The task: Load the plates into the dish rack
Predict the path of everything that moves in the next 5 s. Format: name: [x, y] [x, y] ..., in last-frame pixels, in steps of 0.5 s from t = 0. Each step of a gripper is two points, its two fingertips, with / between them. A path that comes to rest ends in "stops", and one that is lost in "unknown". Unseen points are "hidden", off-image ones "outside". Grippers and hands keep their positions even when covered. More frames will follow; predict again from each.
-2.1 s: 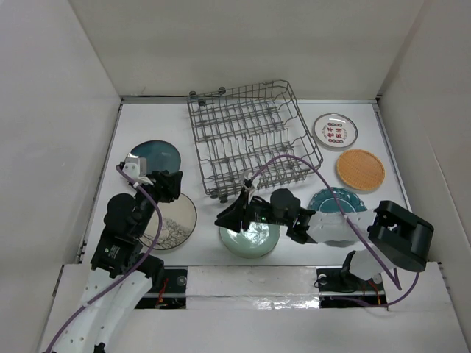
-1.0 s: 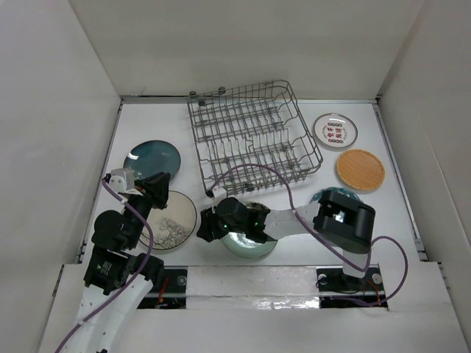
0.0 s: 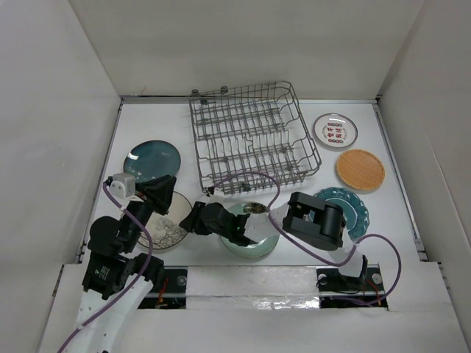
cream plate with tree pattern: [162, 221] [160, 223] [177, 232] [223, 152] [304, 106] [301, 116] [291, 118] stops
robot's right gripper: [181, 225]/[188, 226] [182, 228]/[182, 228] [202, 232]/[202, 232] [244, 164]/[244, 164] [320, 118]/[320, 118] [314, 123]/[314, 123] [303, 123]/[303, 123] [298, 122]/[298, 122] [300, 122]/[300, 122] [290, 118]/[297, 118] [288, 116]/[306, 117]

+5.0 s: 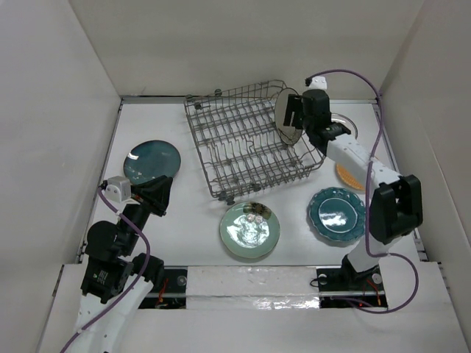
light green flower plate: [249, 230] [249, 230] [249, 230] [249, 230] [246, 233] [241, 239] [241, 209] [261, 128] [283, 114] [280, 116] [278, 118]
robot's right gripper: [288, 114]/[306, 116] [282, 141]/[282, 141] [274, 210]/[274, 210] [266, 224]/[277, 224] [261, 225]/[266, 225] [262, 232]/[262, 232] [258, 207]/[259, 207] [288, 115]/[289, 115] [304, 109]/[304, 109] [297, 104]/[297, 104] [292, 107]/[292, 107]

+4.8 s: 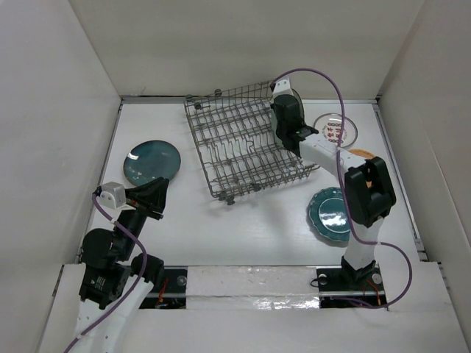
orange woven plate: [360, 170] [360, 170] [360, 170] [360, 170] [360, 170] [360, 170] [360, 169] [358, 155] [346, 113] [302, 110] [271, 112]
robot's right gripper: [293, 108]/[293, 108] [289, 105]/[289, 105] [285, 110]/[285, 110] [281, 114]/[292, 112] [333, 109]/[333, 109] [390, 174]/[394, 189] [374, 175]/[375, 184] [376, 175]/[376, 175] [368, 126]/[368, 126] [282, 85]/[282, 85] [282, 104]/[282, 104]

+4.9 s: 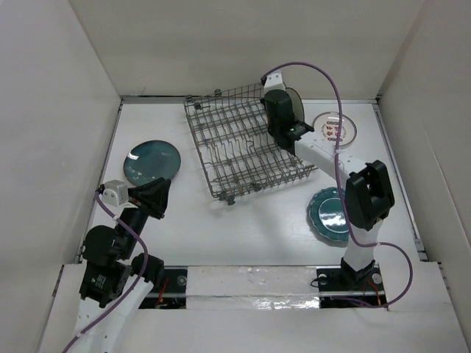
orange woven plate: [271, 111] [272, 117] [272, 122] stops
white plate with red characters: [334, 129] [334, 129] [334, 129] [334, 129] [334, 129] [334, 129] [341, 126] [317, 92] [277, 88] [265, 112] [265, 120]
robot's right gripper: [282, 102]/[282, 102] [279, 112]/[280, 112] [275, 116]/[281, 114] [283, 106]/[290, 105] [356, 120]/[362, 127] [347, 138]/[350, 145] [345, 139]/[345, 139] [354, 98]/[354, 98] [286, 85]/[286, 85] [283, 109]/[283, 109] [274, 121]/[274, 121]

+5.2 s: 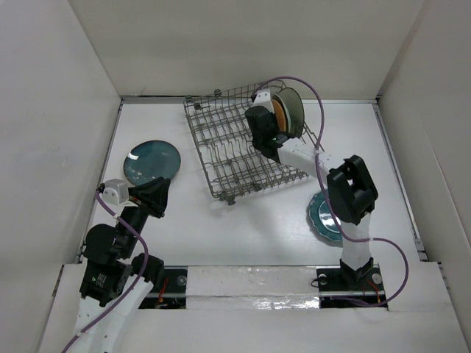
teal scalloped plate: [339, 214] [339, 214] [339, 214] [339, 213] [340, 206] [342, 198] [344, 191] [346, 188] [350, 184] [356, 153] [278, 107]
robot's right gripper: [273, 122]/[274, 122] [272, 124]/[284, 123] [335, 175]/[335, 175] [345, 197]/[345, 197] [344, 181]/[344, 181] [357, 163]/[361, 169] [367, 199]/[373, 217] [360, 193]/[363, 204] [371, 191]/[371, 191] [384, 162]/[384, 162] [304, 97]/[304, 97]

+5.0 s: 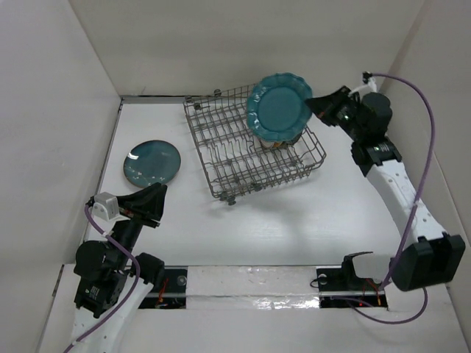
teal scalloped plate: [280, 107] [252, 104] [256, 115] [251, 119] [247, 122] [255, 113] [260, 115] [257, 119] [257, 120] [256, 120] [255, 124]
robot's right gripper: [309, 99]/[309, 99] [269, 90]/[269, 90] [265, 99]/[265, 99] [254, 109]/[254, 109] [254, 106]/[254, 106] [258, 102]/[258, 102] [268, 100]/[268, 100] [263, 104]/[263, 104] [261, 104]/[261, 104] [260, 103]/[260, 103] [258, 110]/[258, 110]

